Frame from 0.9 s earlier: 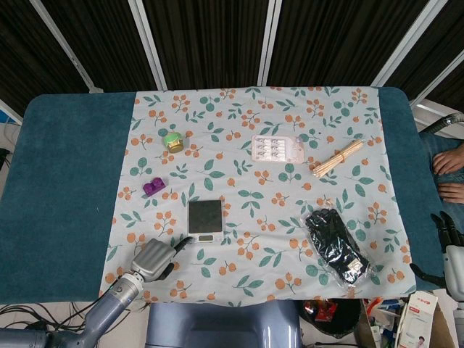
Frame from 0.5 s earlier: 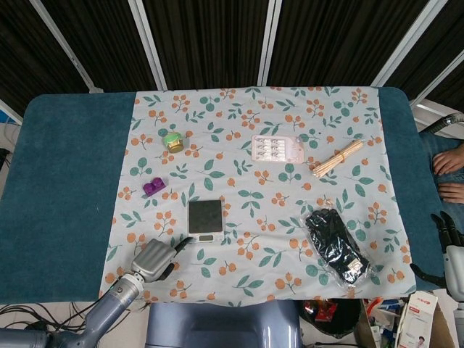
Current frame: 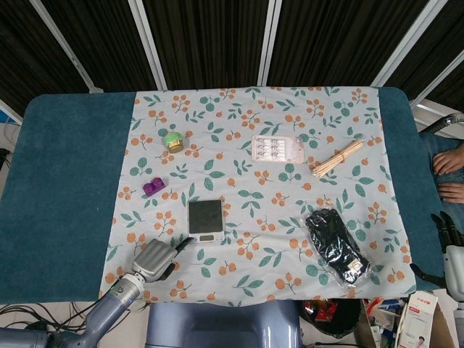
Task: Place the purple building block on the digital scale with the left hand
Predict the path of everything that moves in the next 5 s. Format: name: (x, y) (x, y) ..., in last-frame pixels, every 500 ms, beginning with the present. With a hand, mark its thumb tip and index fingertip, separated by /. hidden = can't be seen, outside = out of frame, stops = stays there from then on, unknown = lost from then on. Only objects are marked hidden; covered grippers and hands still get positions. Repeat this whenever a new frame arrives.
left robot hand: (174, 264)/(194, 239) (174, 264)/(194, 239) (174, 263)/(194, 238) (173, 263)/(194, 237) (174, 261)/(193, 234) (168, 238)/(176, 194) (149, 200)/(144, 156) (150, 194)/(147, 160) (152, 190)/(152, 164) (154, 188)/(155, 168) (156, 186)/(158, 168)
human hand on the left: (449, 172)/(439, 175) (449, 172)/(439, 175) (449, 172)/(439, 175) (449, 172)/(439, 175) (449, 172)/(439, 175) (449, 172)/(439, 175) (449, 172)/(439, 175) (449, 172)/(439, 175) (449, 172)/(439, 175) (449, 172)/(439, 175) (457, 164)/(451, 161)

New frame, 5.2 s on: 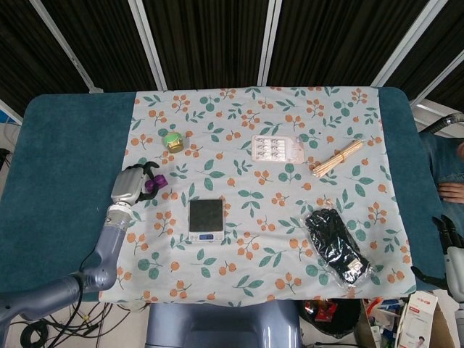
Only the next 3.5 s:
purple building block: (156, 183) (177, 200) (193, 215) (198, 213) stops
left robot hand: (157, 185)/(159, 167) (177, 202)/(183, 183) (193, 218)/(203, 199) (198, 220)/(207, 197) (202, 229)/(212, 196) (199, 225)/(212, 188) (124, 215)/(126, 175) (64, 246)/(54, 201)

